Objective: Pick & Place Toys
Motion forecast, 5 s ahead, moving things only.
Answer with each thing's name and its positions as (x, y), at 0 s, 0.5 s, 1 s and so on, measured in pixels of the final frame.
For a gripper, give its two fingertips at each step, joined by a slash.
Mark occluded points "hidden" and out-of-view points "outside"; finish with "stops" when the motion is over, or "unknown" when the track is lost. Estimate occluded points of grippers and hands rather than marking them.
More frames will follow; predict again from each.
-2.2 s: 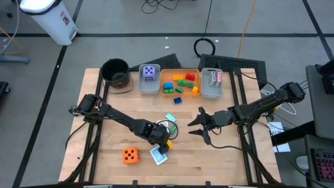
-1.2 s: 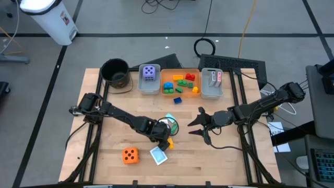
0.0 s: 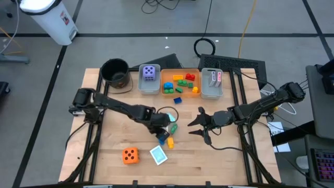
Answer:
blue toy block: (161, 139) (161, 139) (161, 139) (161, 139) (161, 139) (161, 139) (161, 139) (161, 139) (161, 139) (165, 130) (172, 111)
robot's left gripper: (159, 134)/(163, 136) (161, 128)/(164, 131) (162, 130)/(166, 131) (166, 135)/(170, 136) (162, 134)/(165, 135) (160, 134)/(167, 135) (158, 137)/(167, 138) (158, 137)/(166, 138) (159, 139)/(164, 140) (163, 133)/(167, 133) (176, 106)/(179, 106)
robot's right gripper: (189, 133)/(188, 126) (188, 131)/(187, 125) (188, 131)/(187, 125) (189, 131)/(189, 124) (190, 131)/(190, 124) (190, 131)/(190, 124) (190, 131)/(190, 124) (190, 131)/(190, 124) (190, 131)/(190, 124) (190, 131)/(189, 124) (184, 125)/(184, 118)

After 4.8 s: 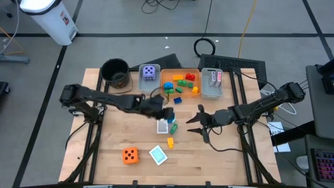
blue toy block: (171, 118) (174, 102) (177, 87) (179, 74) (179, 72) (181, 74) (181, 74) (181, 74) (182, 75) (184, 73) (188, 68)
robot's left gripper: (170, 116)/(174, 116) (182, 89)/(184, 89) (181, 72)/(182, 72) (181, 72)/(181, 72) (181, 70)/(182, 69) (183, 72)/(184, 72) (183, 74)/(184, 73) (183, 74)/(184, 74) (183, 75)/(184, 74) (183, 75)/(184, 74) (182, 70)/(181, 70)
robot's right gripper: (187, 130)/(186, 124) (185, 108)/(187, 101) (185, 87)/(189, 82) (171, 87)/(178, 79) (175, 81)/(185, 72) (176, 76)/(186, 68) (177, 76)/(185, 69) (177, 75)/(183, 70) (177, 75)/(183, 71) (178, 75)/(182, 71) (180, 72)/(185, 69)

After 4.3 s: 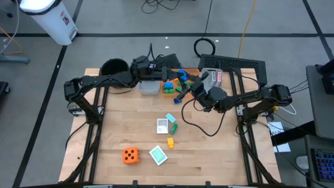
blue toy block: (182, 75) (186, 70) (190, 65) (192, 63) (184, 74) hidden hidden hidden hidden hidden hidden
robot's left gripper: (183, 75)/(184, 74) (182, 74)/(182, 74) (177, 60)/(176, 60) (169, 57)/(166, 56) (170, 64)/(166, 63) (163, 57)/(157, 58) (163, 57)/(157, 58) (164, 61)/(159, 61) (166, 63)/(161, 64) (166, 63)/(161, 64) (161, 59)/(155, 61)
robot's right gripper: (178, 75)/(182, 71) (178, 74)/(182, 71) (189, 63)/(194, 60) (186, 66)/(189, 63) (179, 77)/(181, 74) (185, 85)/(186, 82) (185, 91)/(186, 88) (187, 91)/(187, 88) (188, 92)/(188, 88) (188, 93)/(188, 87) (184, 88)/(185, 82)

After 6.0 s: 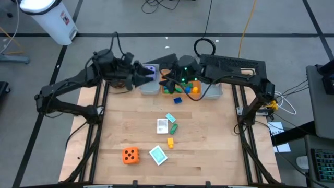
robot's left gripper: (154, 72)/(153, 78) (161, 81)/(160, 87) (168, 101)/(168, 110) (168, 121)/(172, 128) (167, 139)/(172, 147) (168, 133)/(173, 141) (169, 130)/(174, 138) (170, 136)/(174, 143) (169, 139)/(173, 144) (170, 141)/(172, 142) (171, 142)/(171, 143)
robot's right gripper: (159, 82)/(162, 78) (154, 97)/(156, 90) (169, 113)/(170, 105) (188, 133)/(188, 126) (191, 140)/(191, 133) (191, 140)/(191, 133) (190, 137)/(191, 130) stops

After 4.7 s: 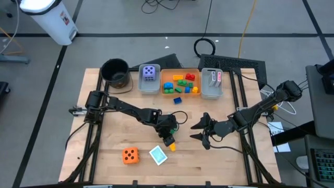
robot's left gripper: (171, 141)/(172, 142) (171, 143)/(171, 143) (172, 143)/(173, 144) (171, 140)/(173, 143) (170, 143)/(173, 147) (170, 145)/(173, 149) (171, 146)/(172, 147) (172, 146)/(172, 147) (172, 147)/(172, 147) (172, 147)/(173, 149) (173, 143)/(175, 146)

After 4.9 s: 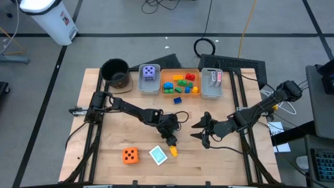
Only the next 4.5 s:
yellow toy block: (173, 151) (173, 151) (174, 151) (175, 154) (176, 157) (178, 156) (180, 152) (184, 142) (185, 126) (186, 118)
robot's left gripper: (173, 143)/(175, 146) (172, 146)/(174, 149) (172, 148)/(174, 151) (175, 151)/(178, 154) (170, 156)/(172, 159) (174, 156)/(175, 158) (177, 154)/(177, 155) (180, 147)/(180, 147) (182, 127)/(182, 127) (183, 120)/(183, 120)
robot's right gripper: (191, 135)/(192, 128) (191, 135)/(192, 128) (191, 135)/(192, 128) (191, 135)/(191, 128) (192, 135)/(194, 128) (192, 135)/(193, 128) (192, 135)/(193, 128) (190, 134)/(190, 127) (188, 127)/(188, 118) (185, 124)/(186, 115)

